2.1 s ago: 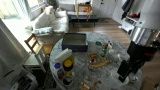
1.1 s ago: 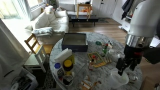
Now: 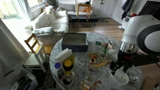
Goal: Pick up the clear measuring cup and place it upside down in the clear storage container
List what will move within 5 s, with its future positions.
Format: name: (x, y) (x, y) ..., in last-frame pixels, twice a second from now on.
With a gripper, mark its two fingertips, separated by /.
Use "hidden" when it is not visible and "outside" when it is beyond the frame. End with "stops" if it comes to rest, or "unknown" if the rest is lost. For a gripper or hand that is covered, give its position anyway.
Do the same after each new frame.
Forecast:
clear measuring cup: (118, 78) (119, 79) (119, 77) (120, 74) (119, 72) hidden hidden hidden hidden (110, 68) (109, 68)
gripper: (123, 72)/(113, 74) (115, 72)/(109, 73) (113, 72)/(113, 72) (114, 68)/(114, 68) (114, 70)/(114, 70) (112, 70)/(112, 71) (112, 71)/(111, 71) (109, 70)/(106, 74) (107, 69)/(99, 75) (105, 69)/(95, 73) (107, 65)/(97, 66)

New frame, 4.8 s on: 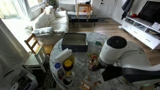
clear measuring cup: (109, 68) (108, 68) (108, 68) (108, 68) (109, 69) (109, 69) (110, 67) (109, 62) (104, 58) (97, 57) (89, 54)
gripper: (105, 67)/(96, 70) (111, 62)/(101, 61) (118, 62)/(108, 59) (117, 66)/(108, 61) (116, 68)/(108, 63) (114, 67)/(106, 63) (112, 62)/(104, 60) (110, 55)/(102, 54) (101, 49)/(93, 50) (97, 49)/(89, 50) (85, 45)/(78, 47)

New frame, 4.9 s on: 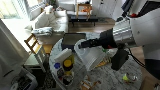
clear measuring cup: (90, 55) (87, 53) (85, 50) (84, 50) (83, 55) (80, 60) (78, 58) (76, 54) (76, 56) (75, 59) (75, 60)
gripper: (88, 46)/(80, 47) (84, 44)/(77, 47) (85, 35)/(78, 36) (81, 43)/(75, 47) (82, 45)/(77, 51) (77, 52)/(72, 59) (76, 51)/(71, 57) (74, 45)/(69, 51) (73, 47)/(69, 53) (74, 45)/(68, 54) (74, 47)/(68, 55)

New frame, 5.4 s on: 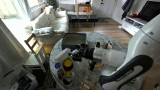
gripper: (74, 46)/(68, 54) (77, 45)/(71, 54) (81, 48)/(77, 55) (85, 64)/(84, 66) (87, 61)/(87, 61) (88, 63)/(88, 63) (88, 59)/(88, 59) (88, 58)/(88, 58) (86, 58)/(86, 59) (88, 63)/(88, 63) (85, 60)/(85, 60)

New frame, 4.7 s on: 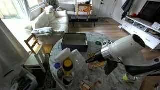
clear measuring cup: (78, 60) (77, 60) (77, 59) (76, 59) (76, 59) stops
gripper: (86, 62)/(86, 63) (85, 61)/(85, 62) (84, 62)/(84, 62) (83, 64)/(83, 64) (82, 65)/(82, 65) (81, 63)/(81, 63) (80, 63)/(80, 63) (79, 62)/(79, 62) (77, 56)/(77, 56) (75, 47)/(75, 47) (73, 49)/(73, 49)

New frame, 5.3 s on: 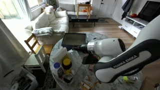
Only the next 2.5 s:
clear measuring cup: (74, 59) (74, 60) (76, 60) (76, 62) stops
gripper: (72, 49)/(72, 49) (73, 52)/(73, 52) (77, 54)/(77, 54) (79, 60)/(78, 60) (84, 43)/(80, 45) (86, 39)/(79, 43)

